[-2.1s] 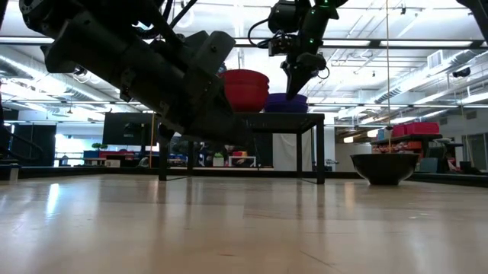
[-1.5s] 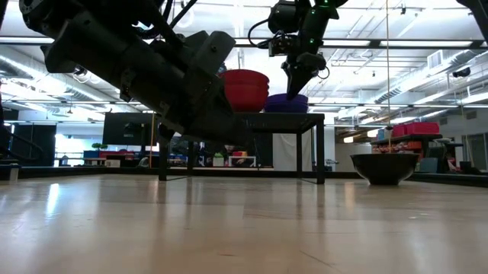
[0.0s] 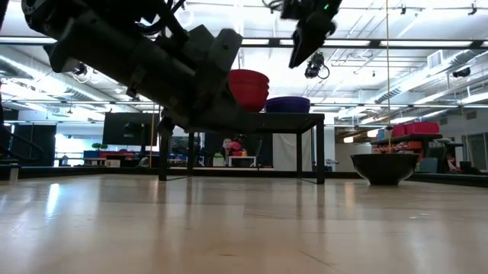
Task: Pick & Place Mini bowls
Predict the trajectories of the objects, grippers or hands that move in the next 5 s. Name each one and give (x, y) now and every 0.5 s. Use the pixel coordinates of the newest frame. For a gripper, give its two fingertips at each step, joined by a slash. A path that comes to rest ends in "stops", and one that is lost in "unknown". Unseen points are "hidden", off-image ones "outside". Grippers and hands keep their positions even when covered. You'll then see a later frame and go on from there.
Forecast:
black bowl with floral interior: (384, 168) (384, 168) (384, 168) (384, 168) (384, 168) (370, 161) (334, 143) (298, 124) (270, 114) (254, 115) (238, 116)
robot's left gripper: (248, 131)/(254, 127) (264, 79)/(268, 77) (288, 48)/(291, 46) (287, 58)/(290, 57) (285, 63)/(287, 62) (290, 63)/(292, 61) (292, 71)/(300, 60) (257, 81)/(269, 58) (192, 100)/(209, 82) (183, 112)/(198, 100) (193, 111)/(198, 107)
robot's right gripper: (295, 66)/(291, 68) (348, 17)/(342, 25) (403, 105)/(400, 108) (379, 138)/(377, 138) (376, 159)/(377, 156) (383, 171)/(383, 169) (406, 144)/(404, 145) (380, 111)/(378, 112) (258, 118)/(257, 117) (245, 123)/(244, 123) (237, 118)/(237, 118)

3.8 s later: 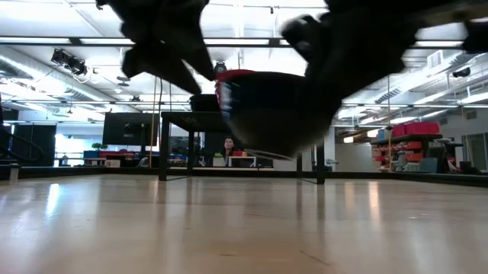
black bowl with floral interior: (276, 113) (260, 114) (244, 116) (232, 118) (217, 128) (197, 148) (194, 142) (205, 111) (217, 42) (209, 55) (208, 76)
robot's left gripper: (202, 93)/(214, 79) (188, 105)/(207, 87) (189, 109)/(198, 102) (193, 115)/(197, 113) (181, 126)/(182, 126) (180, 126)/(180, 126) (176, 117)/(176, 117) (187, 103)/(187, 103) (196, 26)/(196, 26) (184, 32)/(184, 32) (199, 75)/(199, 75)
robot's right gripper: (301, 119)/(300, 118) (247, 125)/(247, 124) (241, 121)/(241, 120) (233, 115)/(233, 114) (206, 86)/(204, 83) (245, 60)/(242, 58) outside (381, 9)/(380, 9) (308, 27)/(308, 27) (278, 41)/(278, 41) (274, 42)/(274, 42)

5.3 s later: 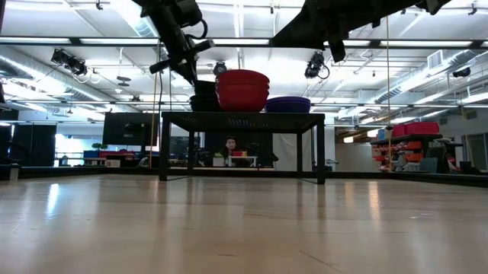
robot's left gripper: (197, 86)/(198, 86) (196, 92)/(197, 92) (196, 98)/(198, 97) (197, 98)/(199, 97) (194, 99)/(196, 98) (191, 100)/(199, 97) (193, 84)/(202, 81) (199, 76)/(200, 76) (175, 73)/(175, 73) (156, 32)/(156, 30) (150, 25)/(149, 24)
robot's right gripper: (273, 43)/(273, 43) (274, 43)/(274, 43) (274, 43)/(274, 43) (274, 43)/(274, 43) (274, 43)/(274, 43) (274, 43)/(274, 43) (273, 43)/(273, 43) (280, 47)/(280, 47) (327, 53)/(327, 53) outside outside

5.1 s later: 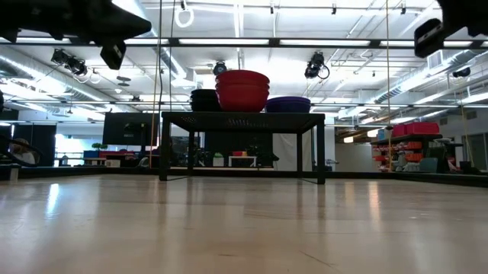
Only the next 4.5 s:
robot's left gripper: (151, 27)/(150, 26) (152, 29)/(152, 28) (152, 29)/(152, 28) (152, 29)/(152, 28) (154, 32)/(154, 31) (140, 23)/(140, 22) (118, 27)/(118, 27) (107, 18)/(107, 18) (128, 68)/(128, 67) (111, 68)/(110, 68)
robot's right gripper: outside (398, 18)/(398, 18) (396, 46)/(396, 46) (396, 58)/(395, 58) (397, 57)/(394, 60) (402, 53)/(399, 55) stops

